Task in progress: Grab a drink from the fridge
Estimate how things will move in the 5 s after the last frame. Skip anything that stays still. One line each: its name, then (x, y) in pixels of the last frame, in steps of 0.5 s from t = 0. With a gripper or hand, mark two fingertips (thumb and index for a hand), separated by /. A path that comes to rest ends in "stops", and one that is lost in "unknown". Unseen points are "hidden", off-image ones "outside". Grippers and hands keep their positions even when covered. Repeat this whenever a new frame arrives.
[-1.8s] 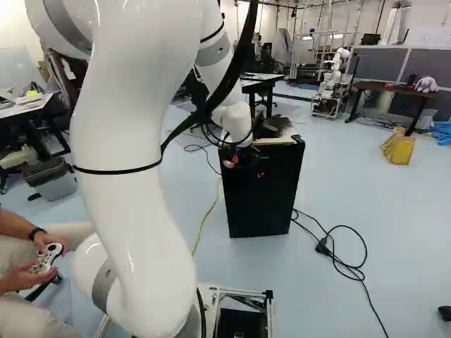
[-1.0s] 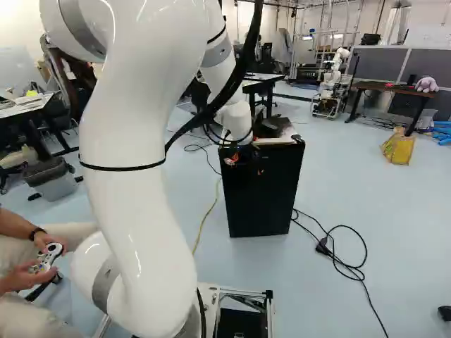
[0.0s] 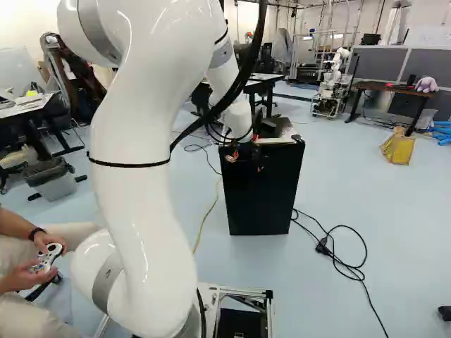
robot gripper: (254, 166)/(261, 169) (254, 166)/(261, 168) (254, 165)/(261, 168) (254, 166)/(262, 169) (254, 158)/(266, 163) (255, 146)/(270, 153) (256, 136)/(271, 143) (249, 129)/(268, 133) (247, 130)/(267, 132) (246, 126)/(267, 128) (247, 125)/(267, 126)

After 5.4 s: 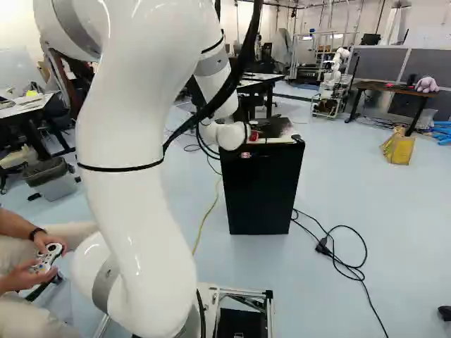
red soda can: (254, 131) (254, 131) (254, 131) (254, 130) (254, 129) (254, 127) (254, 124) (251, 125) (244, 129) (233, 137) (221, 147)
robot gripper: (247, 124)/(267, 125) (247, 125)/(267, 126) (248, 126)/(265, 127) (249, 126)/(262, 127) (249, 124)/(261, 126) (249, 122)/(261, 124) (249, 120)/(261, 122) (246, 121)/(258, 123) (239, 125)/(251, 126) (227, 132)/(240, 133) (215, 142)/(229, 144)
hand on the left: (40, 261)/(57, 269) (39, 262)/(57, 269) (38, 266)/(57, 269) (38, 265)/(56, 269) (38, 265)/(55, 269) (40, 267)/(56, 268) (43, 269)/(56, 268) (43, 269)/(56, 268) stops

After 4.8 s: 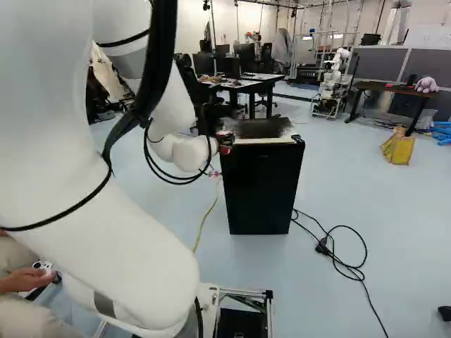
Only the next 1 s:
red soda can: (225, 143) (214, 154) (208, 163)
robot gripper: (219, 138)/(233, 139) (208, 149)/(223, 150) (201, 158)/(217, 159)

